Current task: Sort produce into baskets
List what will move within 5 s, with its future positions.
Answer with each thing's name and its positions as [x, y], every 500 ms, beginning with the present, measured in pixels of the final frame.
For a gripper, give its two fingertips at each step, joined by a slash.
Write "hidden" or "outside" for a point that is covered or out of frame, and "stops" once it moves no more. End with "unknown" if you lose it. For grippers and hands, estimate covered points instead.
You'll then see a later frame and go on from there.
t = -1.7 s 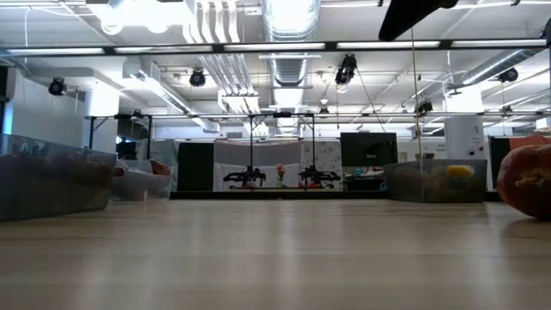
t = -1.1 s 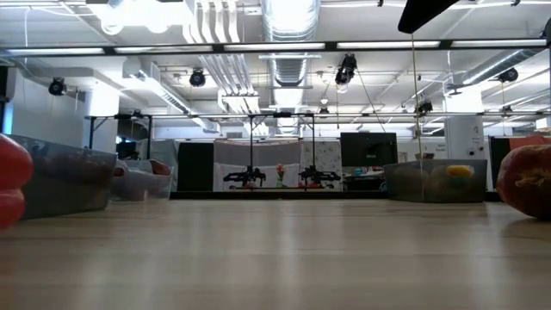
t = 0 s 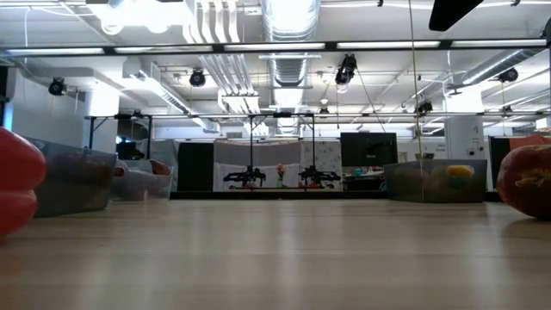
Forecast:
red bell pepper: [5, 180] [8, 116] [10, 52] [2, 105] [0, 137] [0, 160] [0, 172] stops
robot's left gripper: outside outside outside outside outside outside outside outside outside [142, 48]/outside [193, 28]/outside
robot's right gripper: outside/[438, 23] outside/[436, 21] outside/[399, 26] outside/[406, 22] outside/[385, 33] outside/[397, 26] outside/[390, 17] outside/[389, 16] outside/[394, 16] outside/[476, 12] outside

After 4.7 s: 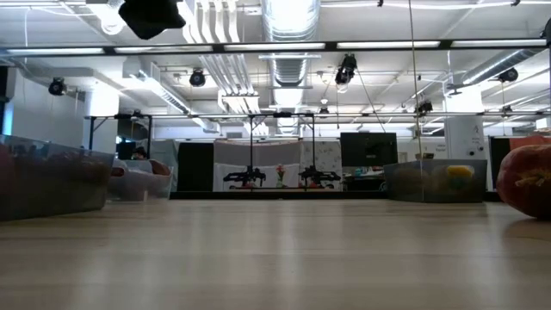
robot's left gripper: [180, 23]/outside [209, 24]/outside [208, 30]/outside [207, 31]/outside [206, 51]/outside [211, 51]/outside [212, 53]/outside [213, 52]/outside [218, 50]/outside [212, 41]/outside [165, 64]/[115, 1]
robot's right gripper: outside outside outside outside outside outside outside outside outside outside [476, 90]/[449, 115]

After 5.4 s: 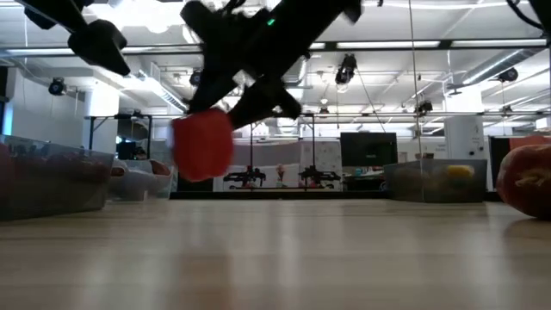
red bell pepper: [202, 145] [178, 181] [176, 180] [178, 177] [181, 176] [183, 179] [184, 179] [192, 178] [191, 174] [152, 130] [62, 102]
robot's left gripper: [126, 73]/[86, 36] [139, 66]/[102, 28] [150, 58]/[114, 19] [150, 60]/[117, 20] [147, 58]/[111, 16] [156, 84]/[123, 50] [172, 138]/[153, 135] [194, 163]/[186, 174] [196, 176]/[194, 185] [162, 134]/[146, 138] [69, 85]/[35, 75]
robot's right gripper: [196, 116]/[219, 129] [175, 160]/[201, 169] [169, 159]/[206, 172] [162, 144]/[204, 161] [166, 147]/[209, 168] [174, 156]/[220, 179] [172, 157]/[220, 181] [174, 163]/[221, 186] [178, 165]/[226, 188] [208, 54]/[247, 87] [225, 8]/[262, 45]

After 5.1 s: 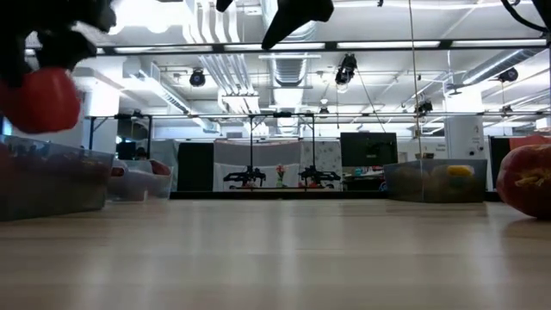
red bell pepper: [42, 100] [46, 139] [34, 163] [38, 162] [36, 165] [34, 168] stops
red pomegranate: [536, 182] [536, 182] [536, 182] [536, 182] [536, 182] [536, 182] [536, 182] [536, 182] [536, 182] [536, 182] [491, 174]
robot's left gripper: [57, 97]/[19, 86] [54, 139]/[12, 133] [43, 161]/outside [42, 124]/outside [68, 127]/[43, 125] [66, 122]/[43, 121] [126, 21]/outside [195, 8]/outside [212, 9]/outside [209, 38]/[217, 31] [206, 57]/[217, 49]
robot's right gripper: [226, 11]/[265, 47] [230, 15]/[274, 52] [221, 8]/[266, 49] [221, 6]/[264, 47] [221, 7]/[264, 47] outside/[294, 28] [394, 20]/[399, 43] [496, 66]/[470, 87] outside/[498, 121] outside/[521, 154] outside/[509, 195]

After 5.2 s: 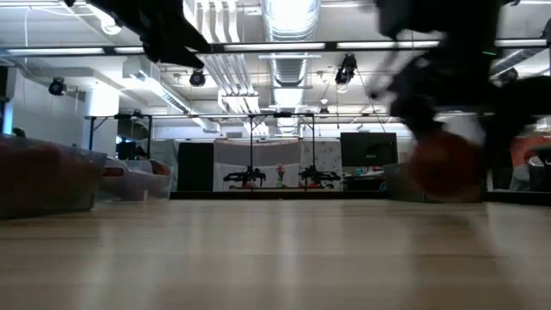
red pomegranate: [446, 166] [274, 150] [253, 178] [254, 183] [254, 183] [256, 175] [210, 139] [164, 130] [141, 148] [186, 165] [249, 182]
robot's left gripper: [204, 64]/[211, 51] [218, 75]/[213, 53] [216, 105]/[223, 82] [239, 137]/[252, 118] [256, 151]/[259, 146] [262, 186]/[261, 187] [232, 125]/[240, 119] [141, 134]/[163, 135] [128, 148]/[155, 151] [143, 102]/[163, 87] [159, 98]/[177, 79]
robot's right gripper: [488, 186]/[437, 178] [264, 154]/[281, 158] [240, 185]/[257, 184] [242, 195]/[261, 192] [248, 206]/[269, 205] [246, 193]/[267, 194] [315, 120]/[324, 128] [345, 76]/[354, 93] [345, 71]/[356, 91] [375, 44]/[383, 74] [376, 66]/[384, 81]

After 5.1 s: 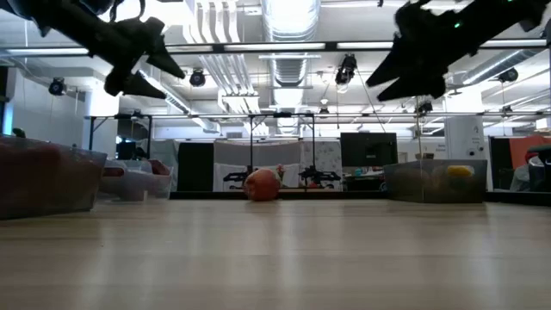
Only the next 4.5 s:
red pomegranate: [262, 185] [263, 185] [263, 184] [264, 185] [273, 185] [283, 185] [290, 180] [273, 167] [210, 153] [148, 139]
robot's left gripper: [166, 96]/[183, 78] [218, 127]/[240, 116] [261, 140]/[274, 137] [245, 153]/[276, 142] [248, 180]/[281, 171] [267, 182]/[299, 175] [280, 187]/[306, 185] [287, 156]/[308, 154] [204, 113]/[223, 114] [121, 134]/[145, 140]
robot's right gripper: [368, 82]/[378, 95] [349, 103]/[366, 111] [364, 98]/[379, 108] [365, 105]/[379, 112] [370, 108]/[378, 114] [372, 113]/[383, 119] [366, 119]/[380, 125] [358, 116]/[372, 122] [352, 112]/[368, 119] [344, 107]/[363, 117]

